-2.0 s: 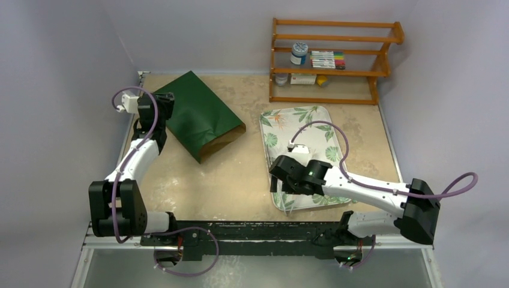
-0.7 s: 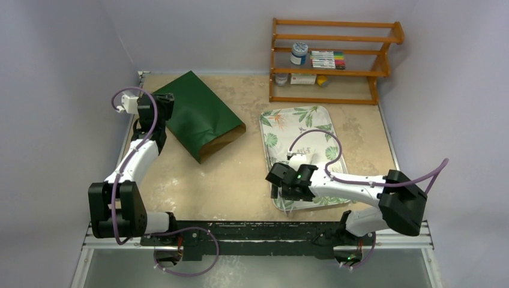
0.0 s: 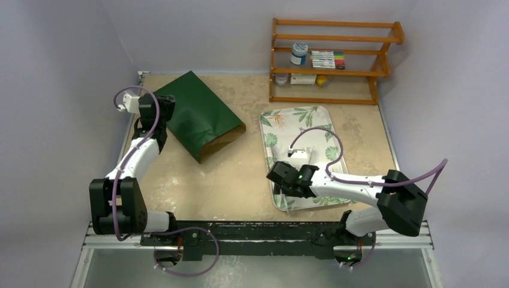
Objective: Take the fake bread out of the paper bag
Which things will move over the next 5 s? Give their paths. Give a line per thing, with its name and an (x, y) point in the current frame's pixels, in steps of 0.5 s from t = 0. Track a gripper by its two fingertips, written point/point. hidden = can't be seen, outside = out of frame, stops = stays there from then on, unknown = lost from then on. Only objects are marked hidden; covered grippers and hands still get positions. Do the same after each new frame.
metal tongs: (282, 178) (285, 173) (285, 171) (285, 172) (285, 172) (274, 176) (260, 184) (255, 186) (254, 186) (253, 184) (253, 181)
robot's left gripper: (170, 103)/(172, 97) (168, 97)/(169, 91) (167, 93)/(169, 87) (168, 95)/(169, 89) (168, 95)/(170, 89) (167, 93)/(169, 87) (167, 92)/(169, 86) (167, 93)/(169, 88) (168, 97)/(170, 91) (169, 102)/(171, 97) (167, 103)/(169, 98)
robot's right gripper: (281, 188)/(300, 189) (281, 182)/(299, 183) (283, 180)/(299, 180) (280, 183)/(298, 182) (282, 182)/(292, 181) (278, 175)/(288, 174) (262, 174)/(280, 171) (251, 193)/(270, 186) (241, 206)/(263, 200) (241, 198)/(263, 195) (245, 189)/(260, 189)

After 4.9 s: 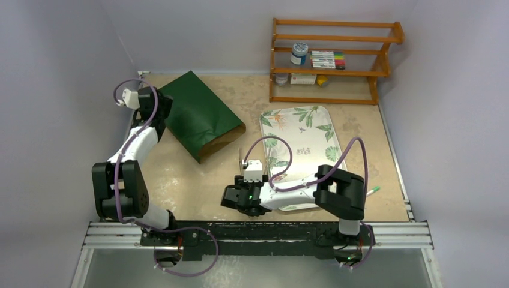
metal tongs: (252, 181) (258, 180) (254, 185) (250, 187) (241, 181) (239, 179) (238, 177) (239, 184) (241, 192) (241, 193) (240, 188)
robot's right gripper: (244, 190)/(261, 189) (253, 190)/(265, 190) (248, 192)/(260, 189) (246, 197)/(257, 194) (236, 194)/(248, 189) (228, 187)/(247, 181) (232, 185)/(247, 182) (242, 193)/(255, 189) (239, 198)/(249, 192) (240, 200)/(250, 195) (236, 193)/(250, 186)

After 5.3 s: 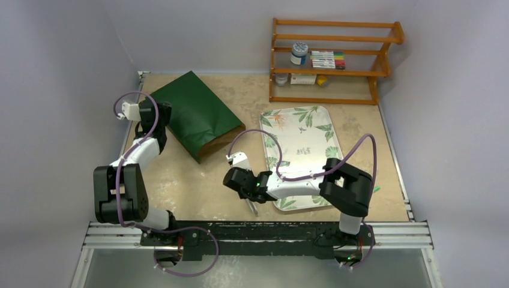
green paper bag: (200, 116) (200, 116) (200, 116) (200, 116) (198, 116) (195, 111) (191, 107) (194, 107) (196, 108) stops
metal tongs: (242, 185) (244, 183) (239, 174) (236, 159) (230, 143) (227, 134) (226, 126) (237, 143) (248, 160) (263, 165) (282, 165)
flat orange bread: hidden hidden hidden hidden hidden hidden hidden hidden hidden (241, 132) (267, 123)
robot's left gripper: (166, 108)/(167, 103) (167, 109)/(167, 104) (167, 109)/(168, 104) (166, 107)/(167, 102) (166, 106)/(167, 101) (167, 107)/(168, 102) (168, 107)/(169, 103) (169, 102)/(170, 98) (180, 95)/(182, 91) (185, 96)/(187, 92) (185, 96)/(186, 92)
robot's right gripper: (242, 188)/(245, 186) (249, 184)/(250, 184) (240, 180)/(242, 179) (237, 164)/(243, 162) (231, 150)/(240, 147) (228, 141)/(237, 138) (232, 132)/(232, 132) (242, 143)/(243, 143) (245, 168)/(247, 167) (265, 173)/(267, 173) (282, 169)/(284, 169)

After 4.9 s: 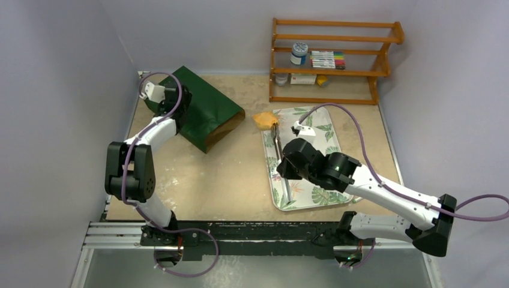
green paper bag: (198, 108) (198, 108) (198, 108) (198, 108) (198, 108) (198, 108) (198, 108) (197, 108) (194, 108) (193, 109) (185, 112)
metal tongs: (282, 162) (282, 174) (276, 175) (278, 175) (276, 173) (263, 167) (248, 159) (233, 150) (220, 144) (211, 146) (201, 150)
flat orange bread: (266, 120) (274, 133) stops
robot's left gripper: (184, 96)/(186, 92) (184, 97)/(186, 93) (184, 98)/(186, 94) (184, 97)/(186, 93) (182, 97)/(184, 92) (163, 96)/(165, 91) (145, 102)/(146, 97) (141, 107)/(142, 101) (136, 110)/(137, 103) (134, 110)/(135, 103) (138, 107)/(140, 100)
robot's right gripper: (280, 168)/(283, 168) (281, 181)/(283, 181) (274, 181)/(281, 183) (275, 180)/(283, 182) (280, 182)/(286, 183) (269, 177)/(274, 177) (241, 168)/(246, 166) (233, 149)/(238, 147) (218, 147)/(222, 145) (213, 149)/(217, 147) (199, 157)/(203, 155)

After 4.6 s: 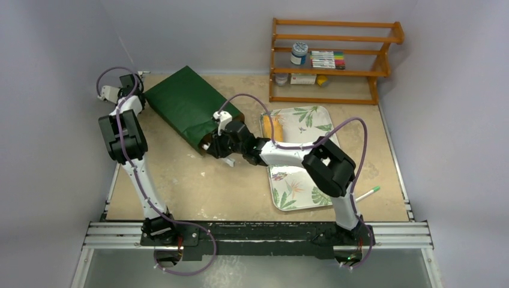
green paper bag: (192, 109) (182, 114) (182, 114) (184, 115) (190, 113) (194, 111) (194, 110) (196, 108) (198, 106) (199, 101) (200, 102)
metal tongs: (209, 146) (198, 151) (207, 157) (200, 160) (201, 161) (202, 160) (202, 156) (201, 151) (201, 147) (202, 143) (206, 143)
robot's left gripper: (136, 108)/(137, 101) (138, 107)/(140, 100) (142, 113)/(143, 107) (145, 110)/(146, 104) (151, 111)/(153, 105) (157, 117)/(159, 111) (158, 120)/(159, 114) (162, 120)/(163, 114) (167, 122)/(169, 117) stops
robot's right gripper: (207, 151)/(211, 149) (201, 155)/(205, 153) (206, 161)/(211, 158) (199, 164)/(205, 161) (201, 165)/(208, 162) (204, 163)/(211, 160) (201, 159)/(209, 157) (200, 157)/(208, 154) (202, 153)/(210, 150) (201, 145)/(209, 143) (208, 146)/(209, 146)

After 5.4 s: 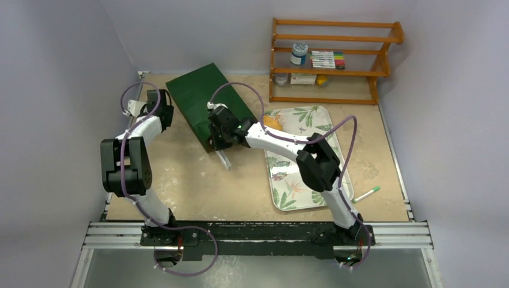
green paper bag: (208, 106) (215, 119) (216, 120) (216, 120) (216, 120) (215, 118) (211, 115) stops
metal tongs: (213, 143) (224, 155) (227, 158) (240, 170) (254, 186) (274, 186) (287, 173) (303, 158) (307, 160) (304, 157) (301, 152)
striped croissant: hidden hidden hidden (227, 149) (225, 157) (239, 160) (247, 144) (274, 122) (289, 126) (292, 125) (292, 120)
robot's left gripper: (168, 118)/(169, 112) (171, 94)/(173, 87) (196, 94)/(198, 87) (194, 90)/(196, 84) (194, 86)/(196, 80) (190, 86)/(192, 80) (181, 87)/(183, 81) (181, 88)/(183, 81) (179, 88)/(181, 82) stops
robot's right gripper: (215, 147)/(217, 146) (227, 158)/(231, 157) (228, 160)/(232, 158) (238, 168)/(243, 166) (253, 192)/(258, 190) (277, 193)/(283, 191) (287, 174)/(292, 173) (304, 157)/(310, 157) (306, 161)/(312, 162) (307, 150)/(313, 151) (300, 150)/(306, 150)

